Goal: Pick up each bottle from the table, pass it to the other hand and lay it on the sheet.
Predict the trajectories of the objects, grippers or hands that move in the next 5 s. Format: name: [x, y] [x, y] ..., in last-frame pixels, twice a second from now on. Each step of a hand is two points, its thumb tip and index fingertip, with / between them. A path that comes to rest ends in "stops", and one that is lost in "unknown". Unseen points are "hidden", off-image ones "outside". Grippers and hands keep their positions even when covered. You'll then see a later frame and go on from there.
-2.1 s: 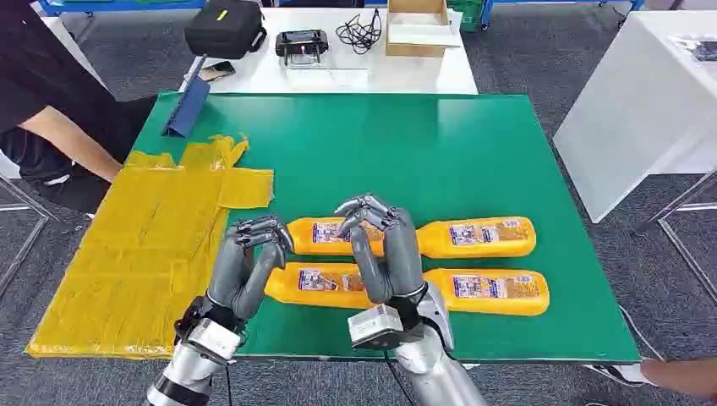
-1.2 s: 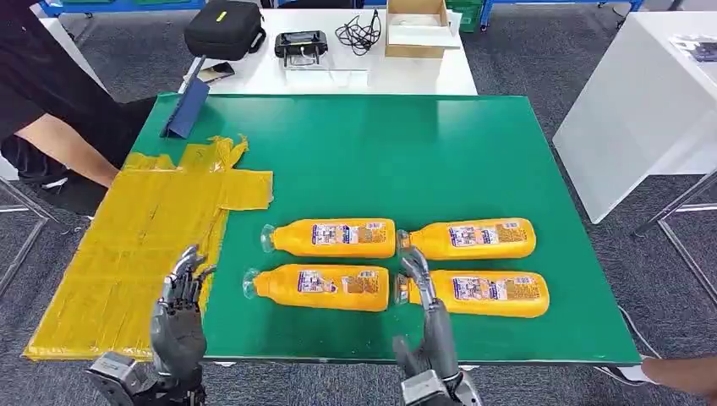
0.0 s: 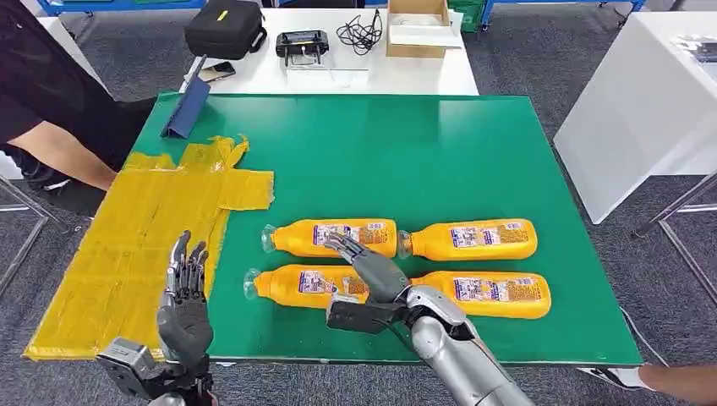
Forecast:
orange detergent bottle: [322, 286] [322, 286] [320, 288] [309, 282] [285, 284] [272, 285] [252, 297] [228, 311] [229, 313] [218, 294] [203, 280]
left robot hand: [206, 256]/[188, 231] [206, 258]/[188, 234] [193, 269]/[176, 244] [136, 304]/[150, 244] [139, 316]/[147, 246] [198, 316]/[178, 245] [233, 318]/[195, 247] [245, 320]/[205, 255] [248, 323]/[213, 266] [252, 303]/[209, 262] [240, 290]/[216, 238]
right robot hand: [338, 301]/[325, 241] [330, 305]/[318, 252] [325, 315]/[319, 266] [323, 306]/[316, 262] [307, 324]/[299, 267] [293, 336]/[291, 269] [279, 343]/[272, 280] [264, 353]/[250, 294] [263, 354]/[247, 296] [250, 371]/[246, 284] [252, 373]/[248, 281]

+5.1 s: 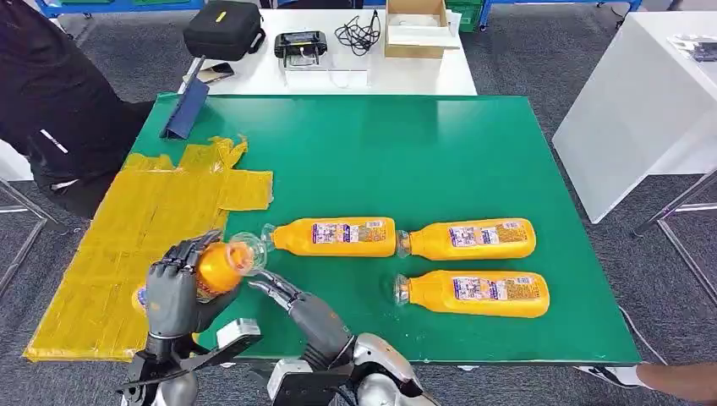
orange detergent bottle: [199, 278] [177, 288] [194, 269] [195, 267] stops
orange detergent bottle: [333, 238] [333, 238] [336, 234] [336, 233] [336, 231] [336, 230] [337, 230] [379, 224] [395, 224] [423, 224] [429, 223]
orange detergent bottle: [472, 239] [472, 239] [472, 239] [472, 239] [472, 239] [472, 239] [472, 239] [514, 241] [531, 243] [556, 247] [559, 247]
left robot hand: [236, 288]/[218, 232] [215, 296]/[223, 249] [236, 289]/[235, 232] [233, 270]/[236, 212] [230, 250]/[237, 193] [227, 231]/[239, 173] [232, 239]/[245, 168] [239, 241]/[259, 169] [241, 243]/[260, 174] [247, 247]/[264, 179] [247, 247]/[265, 179]
right robot hand: [253, 372]/[249, 280] [305, 305]/[313, 219] [347, 260]/[339, 190] [339, 256]/[339, 196] [331, 251]/[338, 202] [323, 247]/[337, 209] [327, 260]/[344, 220] [358, 257]/[388, 211] [375, 252]/[405, 210] [414, 244]/[435, 211] [421, 244]/[442, 212]
human hand on the right: outside outside outside outside outside [108, 90]/[121, 101] [115, 103]/[130, 114] stops

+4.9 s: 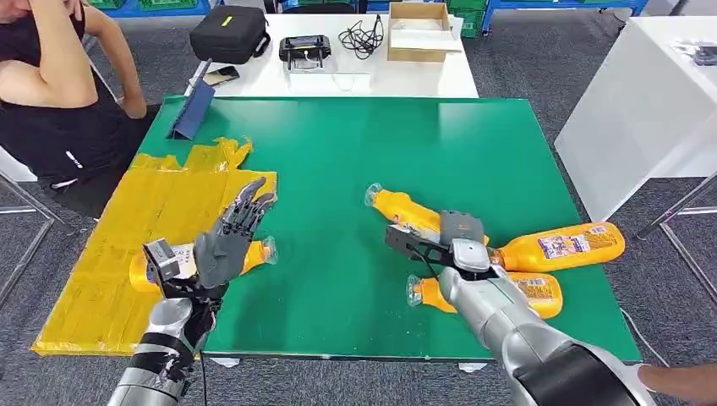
orange detergent bottle: [196, 264] [196, 264] [196, 264] [196, 264] [196, 264] [196, 264] [196, 264] [196, 264] [196, 264] [195, 273] [193, 286]
orange detergent bottle: [429, 223] [430, 223] [365, 176] [267, 219] [202, 278] [190, 297] [197, 299] [199, 293] [181, 254] [168, 233] [180, 220]
left robot hand: [247, 247]/[264, 179] [247, 247]/[266, 179] [228, 275]/[242, 205] [224, 307]/[227, 227] [241, 311]/[222, 221] [231, 322]/[211, 230] [238, 321]/[212, 248] [242, 311]/[206, 255] [216, 267]/[185, 222] [188, 248]/[188, 207] [197, 246]/[198, 199]
right robot hand: [421, 244]/[441, 212] [422, 244]/[443, 212] [372, 218]/[396, 180] [296, 260]/[307, 211] [249, 315]/[247, 262] [235, 338]/[230, 283] [238, 339]/[232, 281] [247, 338]/[241, 270] [296, 314]/[294, 229] [348, 295]/[345, 212] [377, 300]/[370, 219]
human hand on the left: [67, 16]/[80, 19] outside outside [52, 6]/[64, 13] outside [52, 11]/[64, 17] [54, 11]/[66, 14] [56, 10]/[68, 12] outside outside outside

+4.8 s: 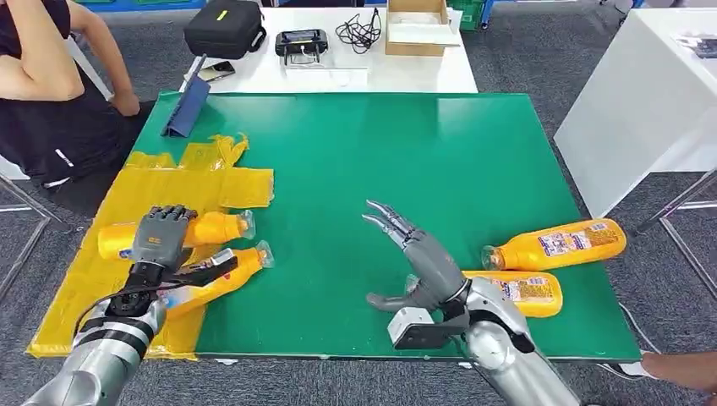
orange detergent bottle: [174, 233] [187, 209] [186, 216] [186, 216] [186, 216] [187, 216] [185, 218] [173, 222] [74, 226] [110, 112] [208, 55]
orange detergent bottle: [488, 294] [488, 294] [488, 294] [488, 294] [488, 293] [488, 292] [481, 287] [458, 275] [431, 268] [428, 267] [421, 262]
orange detergent bottle: [559, 247] [559, 247] [559, 247] [559, 246] [558, 245] [557, 244] [549, 239] [520, 214] [497, 220] [526, 203] [550, 193]
left robot hand: [193, 249]/[194, 211] [198, 238]/[187, 183] [171, 222]/[110, 169] [126, 225]/[29, 169] [133, 222]/[37, 163] [140, 218]/[44, 157] [157, 207]/[64, 145] [173, 184]/[79, 110] [173, 157]/[68, 74] [175, 148]/[69, 63] [178, 159]/[84, 76]
right robot hand: [367, 297]/[362, 215] [389, 303]/[380, 223] [411, 310]/[399, 236] [472, 333]/[458, 263] [480, 327]/[468, 263] [488, 320]/[479, 263] [484, 310]/[479, 259] [454, 299]/[460, 246] [427, 294]/[429, 243] [423, 291]/[423, 246] [418, 287]/[421, 244]
human hand on the left: outside outside outside [64, 22]/[84, 28] [83, 19]/[104, 21] [101, 15]/[124, 15] [190, 144]/[206, 157] [189, 192]/[205, 211] [73, 202]/[88, 211] [88, 79]/[107, 93] [206, 42]/[218, 56]
human hand on the right: [110, 102]/[127, 116] [110, 102]/[126, 114] [109, 102]/[126, 115] [110, 102]/[127, 116] [112, 104]/[128, 116] [114, 105]/[129, 117] [114, 109]/[129, 119] [101, 118]/[116, 131] [98, 122]/[111, 134] outside outside

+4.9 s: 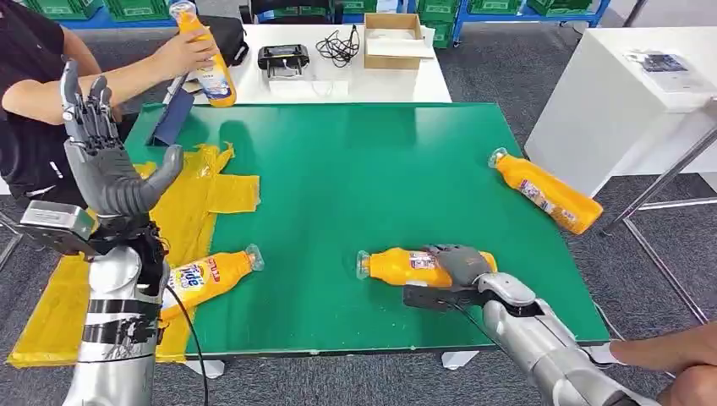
orange detergent bottle: [183, 285] [186, 283] [179, 280] [22, 265] [155, 65] [201, 71] [220, 74] stops
orange detergent bottle: [206, 54] [215, 62] [223, 56] stops
orange detergent bottle: [430, 267] [382, 243] [369, 213] [301, 215] [258, 253] [254, 257] [249, 253] [241, 246] [201, 253] [169, 263] [205, 272]
orange detergent bottle: [547, 192] [562, 200] [566, 252] [549, 256] hidden hidden hidden hidden hidden hidden hidden
left robot hand: [176, 147]/[71, 63] [186, 210]/[139, 130] [201, 236]/[160, 156] [259, 287]/[236, 196] [259, 278]/[237, 188] [271, 271]/[257, 203] [275, 265]/[260, 208] [274, 260]/[253, 208] [241, 264]/[232, 215] [216, 273]/[220, 225] [250, 292]/[255, 239]
right robot hand: [426, 288]/[427, 247] [388, 282]/[398, 232] [363, 256]/[395, 211] [310, 262]/[326, 202] [260, 298]/[282, 248] [258, 302]/[278, 252] [254, 304]/[271, 243] [250, 305]/[264, 226] [290, 289]/[280, 205] [330, 275]/[297, 189] [330, 279]/[295, 191]
human hand on the left: [205, 30]/[215, 44] [211, 87]/[231, 104] [208, 249]/[213, 274] [31, 228]/[16, 267] [137, 41]/[159, 64] [141, 57]/[133, 86] outside outside outside outside outside

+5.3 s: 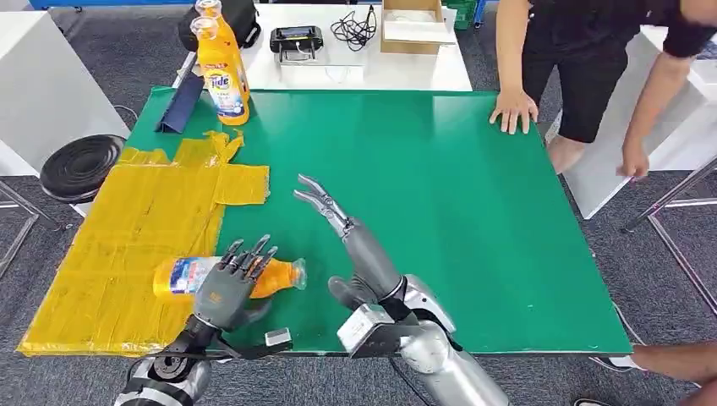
orange detergent bottle: [226, 277] [233, 247] [237, 229] stops
orange detergent bottle: hidden hidden [616, 193] [579, 164] [504, 256] [489, 286] stops
left robot hand: [270, 304]/[276, 248] [229, 284]/[222, 224] [147, 266]/[136, 196] [129, 296]/[122, 213] [152, 287]/[148, 213] [166, 284]/[162, 210] [160, 293]/[153, 219] [147, 302]/[138, 228] [141, 305]/[134, 230] [142, 302]/[135, 226] [140, 297]/[131, 218]
right robot hand: [330, 282]/[294, 193] [326, 289]/[294, 200] [315, 302]/[292, 210] [299, 308]/[283, 213] [295, 310]/[296, 217] [315, 313]/[319, 228] [380, 350]/[372, 262] [452, 376]/[443, 286] [486, 354]/[492, 275] [496, 333]/[506, 262] [502, 307]/[515, 247]
human hand on the left: [537, 119]/[525, 132] [536, 119]/[525, 132] [576, 108]/[554, 130] [594, 137]/[562, 159] [594, 98]/[575, 105] [592, 70]/[577, 71] [567, 75]/[554, 77] [562, 63]/[550, 66] outside outside outside
human hand on the right: [618, 172]/[634, 179] [592, 236]/[606, 253] [611, 172]/[621, 190] [601, 145]/[594, 178] [540, 225]/[537, 278] outside outside outside outside outside outside

